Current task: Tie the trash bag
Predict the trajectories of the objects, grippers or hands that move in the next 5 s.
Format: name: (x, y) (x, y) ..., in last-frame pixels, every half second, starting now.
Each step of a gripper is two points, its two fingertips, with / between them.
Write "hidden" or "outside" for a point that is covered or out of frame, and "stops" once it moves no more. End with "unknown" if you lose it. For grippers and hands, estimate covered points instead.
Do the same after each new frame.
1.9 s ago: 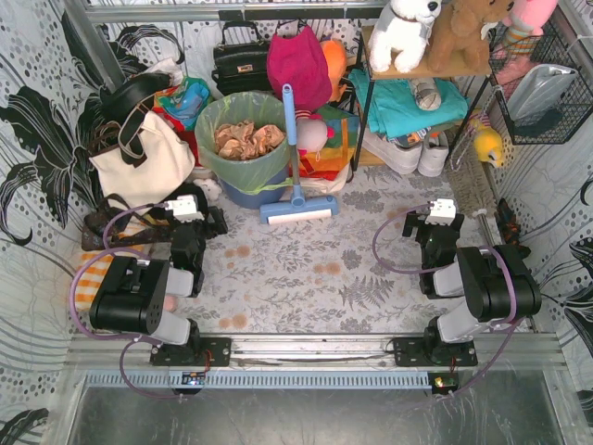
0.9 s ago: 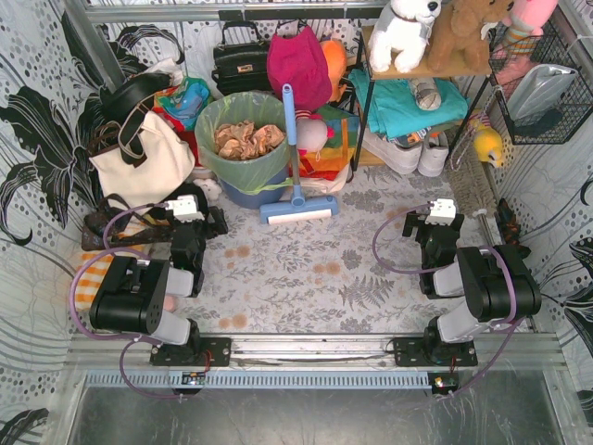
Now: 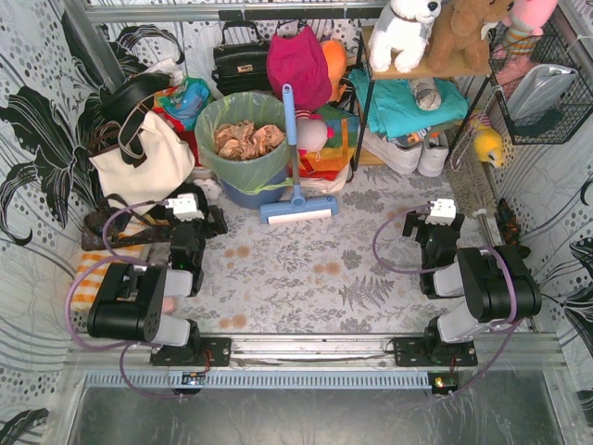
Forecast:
blue lint roller mop: (296, 178) (296, 178) (296, 178) (296, 178) (296, 178) (296, 178) (296, 178) (309, 182) (366, 170) (423, 158) (418, 157)
robot's left gripper: (191, 210)/(221, 208) (195, 187)/(227, 184) (184, 185)/(218, 181) (181, 191)/(216, 187) stops
robot's right gripper: (413, 213)/(444, 216) (418, 192)/(451, 195) (395, 162)/(425, 163) (343, 146)/(367, 138) (299, 119)/(323, 112) (272, 115)/(291, 108) (280, 113)/(290, 109) (293, 118)/(300, 115) (361, 97)/(369, 95) (426, 97)/(434, 95) (417, 93)/(432, 87)

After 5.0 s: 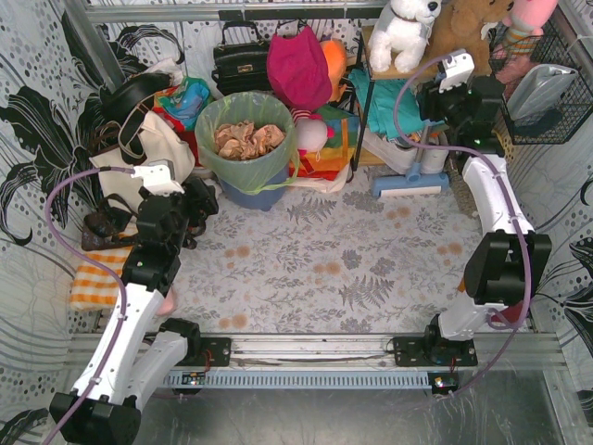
blue trash bin: (247, 154) (247, 154) (247, 154) (247, 154) (247, 154) (247, 154) (247, 154) (247, 154) (256, 159) (278, 167) (307, 201)
green trash bag with crumpled paper: (246, 142) (246, 142) (246, 142) (246, 142) (246, 142) (246, 142) (246, 142) (246, 142) (255, 149) (278, 164) (308, 202)
robot's left gripper: (179, 191)/(214, 187) (179, 191)/(213, 187) (176, 195)/(210, 189) (174, 169)/(209, 160) (175, 141)/(207, 132) (181, 141)/(201, 136) (192, 136)/(201, 134) (196, 136)/(199, 135) (201, 144)/(203, 143) (225, 170)/(227, 170) (259, 223)/(261, 223)
robot's right gripper: (419, 92)/(436, 86) (433, 81)/(467, 74) (378, 99)/(400, 99) (316, 130)/(333, 132) (297, 121)/(311, 124) (284, 129)/(296, 131) (281, 127)/(289, 129) (283, 127)/(287, 128) (289, 133)/(292, 134) (315, 149)/(316, 149) (350, 191)/(351, 191)

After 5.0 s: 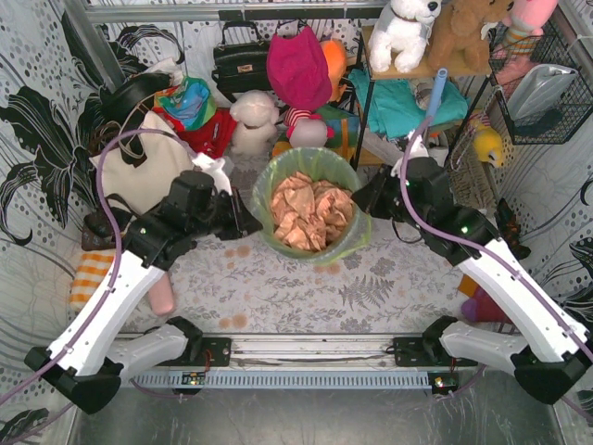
blue trash bin: (309, 205) (316, 220) (321, 231) (328, 236) (334, 240) (334, 240) (332, 242) (325, 246) (318, 248) (313, 250) (314, 252)
green trash bag with crumpled paper: (310, 206) (317, 221) (322, 223) (329, 226) (335, 234) (335, 234) (333, 235) (327, 238) (318, 240) (314, 243) (315, 245)
robot's left gripper: (262, 229)/(264, 229) (269, 251)/(271, 251) (268, 235)/(282, 236) (268, 220)/(285, 223) (265, 196)/(284, 200) (281, 189)/(295, 194) (283, 199)/(292, 203) (285, 203)/(288, 204) (270, 215)/(273, 216) (262, 220)/(268, 222) (261, 215)/(271, 218)
robot's right gripper: (352, 196)/(353, 196) (361, 219)/(362, 220) (355, 206)/(366, 209) (365, 202)/(378, 206) (387, 219)/(400, 225) (378, 241)/(390, 246) (374, 243)/(380, 246) (374, 241)/(377, 242) (366, 233)/(367, 233) (356, 235)/(364, 237) (389, 216)/(404, 221)

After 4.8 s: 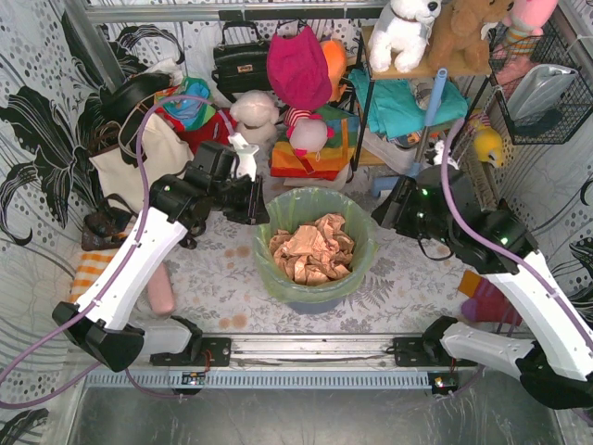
robot's left gripper: (264, 219)/(270, 221) (240, 208)/(259, 210) (220, 258)/(238, 253) (248, 278)/(264, 272) (256, 285)/(270, 279) (262, 291)/(274, 285) (266, 289)/(270, 287) (267, 283)/(267, 283) (266, 278)/(266, 278) stops
robot's right gripper: (374, 214)/(389, 219) (389, 238)/(403, 242) (384, 235)/(398, 239) (383, 233)/(397, 236) (382, 233)/(396, 236) (381, 233)/(395, 236) (381, 233)/(394, 236) (382, 235)/(395, 238) (369, 243)/(381, 247) (369, 250)/(375, 252) (364, 252)/(366, 253)

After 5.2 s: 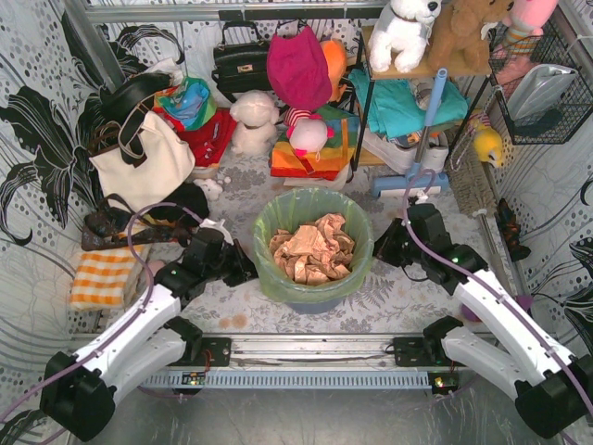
blue trash bin: (314, 252) (314, 252) (314, 252) (311, 244) (309, 239) (309, 242) (310, 242) (318, 234) (319, 236) (317, 246) (311, 273)
green trash bag with crumpled paper: (315, 245) (315, 245) (313, 238) (311, 228) (310, 223) (309, 226) (310, 227) (319, 218) (319, 220) (317, 227) (309, 231)
robot's left gripper: (265, 276)/(265, 276) (259, 267)/(259, 267) (252, 243)/(252, 243) (251, 219)/(251, 219) (262, 200)/(262, 200) (256, 223)/(256, 223) (264, 206)/(264, 206) (276, 210)/(276, 210) (287, 194)/(287, 194) (284, 189)/(284, 189) (257, 143)/(257, 143)
robot's right gripper: (366, 251)/(366, 251) (372, 248)/(372, 248) (372, 227)/(372, 227) (369, 216)/(369, 216) (360, 207)/(360, 207) (360, 222)/(360, 222) (353, 200)/(353, 200) (355, 212)/(355, 212) (349, 191)/(349, 191) (355, 190)/(355, 190) (352, 135)/(352, 135)

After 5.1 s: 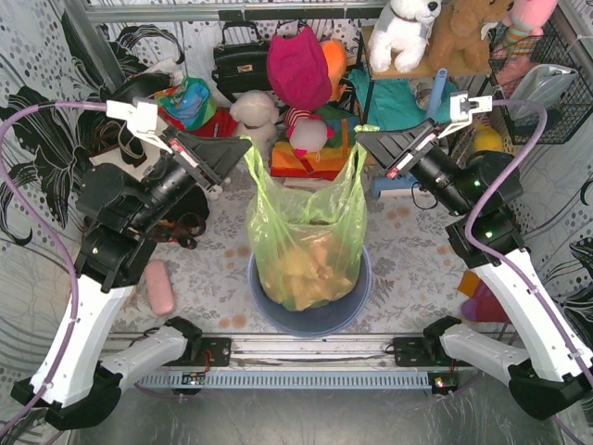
blue trash bin: (309, 280) (317, 240) (314, 222) (314, 222) (313, 222) (306, 218) (287, 219) (287, 218) (287, 218) (299, 229) (314, 242)
green trash bag with crumpled paper: (307, 233) (312, 200) (311, 182) (312, 182) (310, 182) (301, 176) (289, 182) (286, 178) (286, 176) (296, 181) (309, 190)
robot's left gripper: (251, 140)/(251, 140) (267, 127)/(267, 127) (256, 100)/(261, 103) (263, 126)/(278, 138) (283, 134)/(291, 147) (268, 91)/(275, 111) (274, 123)/(283, 132) (264, 132)/(273, 147) (264, 133)/(274, 146) (249, 90)/(257, 106) (265, 112)/(271, 122)
robot's right gripper: (357, 133)/(357, 133) (346, 134)/(346, 134) (350, 105)/(355, 104) (340, 135)/(357, 129) (326, 138)/(339, 129) (332, 99)/(341, 87) (332, 125)/(342, 117) (321, 123)/(330, 115) (315, 114)/(322, 107) (337, 84)/(340, 75) (340, 109)/(346, 102)

